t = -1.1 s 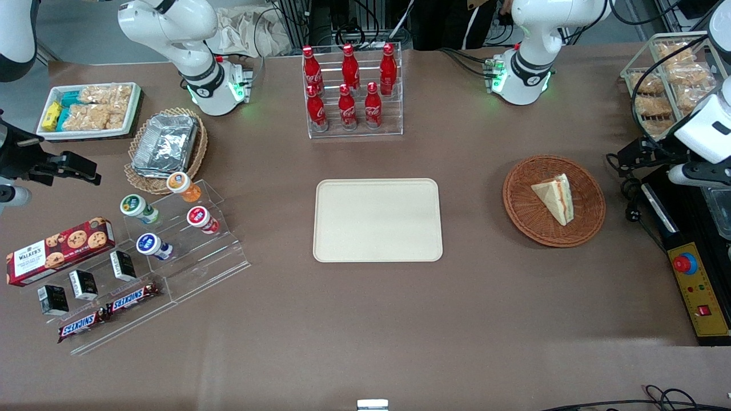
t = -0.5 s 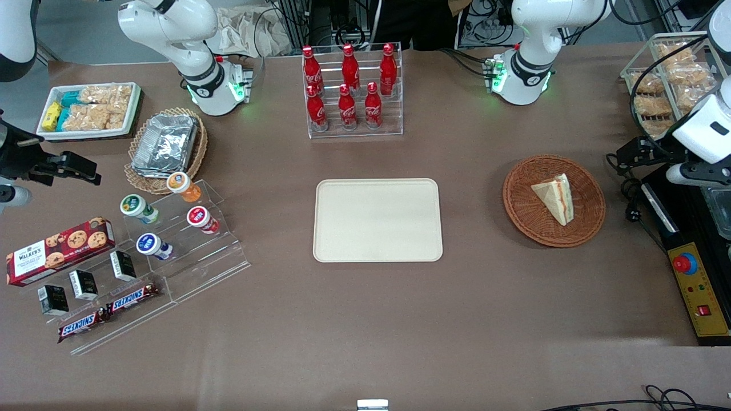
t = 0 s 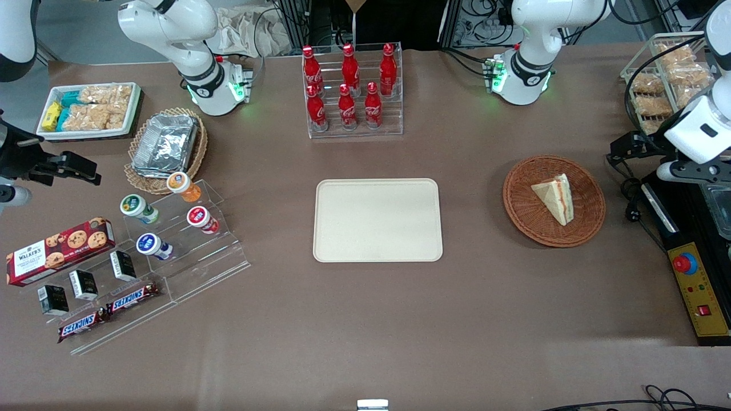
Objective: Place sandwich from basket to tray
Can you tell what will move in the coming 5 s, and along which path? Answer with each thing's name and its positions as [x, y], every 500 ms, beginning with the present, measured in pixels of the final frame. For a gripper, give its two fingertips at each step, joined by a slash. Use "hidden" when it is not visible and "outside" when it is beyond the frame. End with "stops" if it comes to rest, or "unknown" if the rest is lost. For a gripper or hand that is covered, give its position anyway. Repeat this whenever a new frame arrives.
triangular sandwich: [556, 198] [556, 198] [556, 198] [556, 198] [556, 198] [556, 198] [565, 196] [565, 193] [546, 187] [483, 208] [441, 224]
gripper: [612, 162]/[657, 165] [583, 167]/[620, 162] [578, 173]/[606, 162] [560, 186]/[583, 173] [546, 191]/[567, 176] [543, 194]/[561, 181] [548, 194]/[557, 187] [574, 179]/[586, 172] [537, 171]/[554, 167] [473, 192]/[489, 188] [431, 212]/[445, 210]

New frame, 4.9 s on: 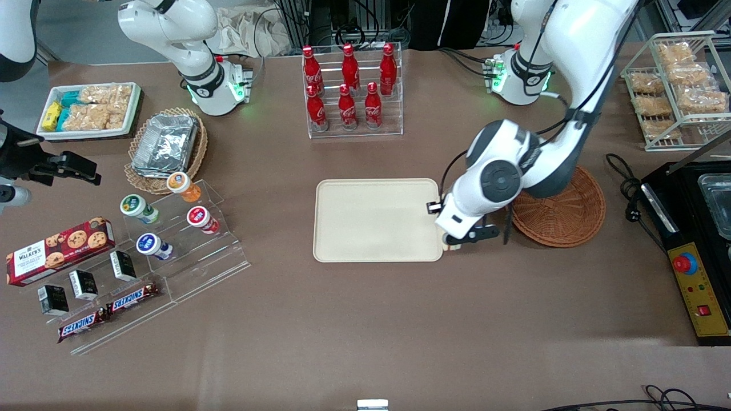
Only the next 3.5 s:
triangular sandwich: [449, 224] [434, 224] [429, 224] stops
gripper: [438, 211]/[452, 208] [423, 212]/[437, 210] [420, 213]/[435, 211] [414, 217]/[443, 213] [453, 216]/[487, 208] [523, 219]/[562, 213] [594, 206]/[640, 204] [618, 182]/[666, 181]

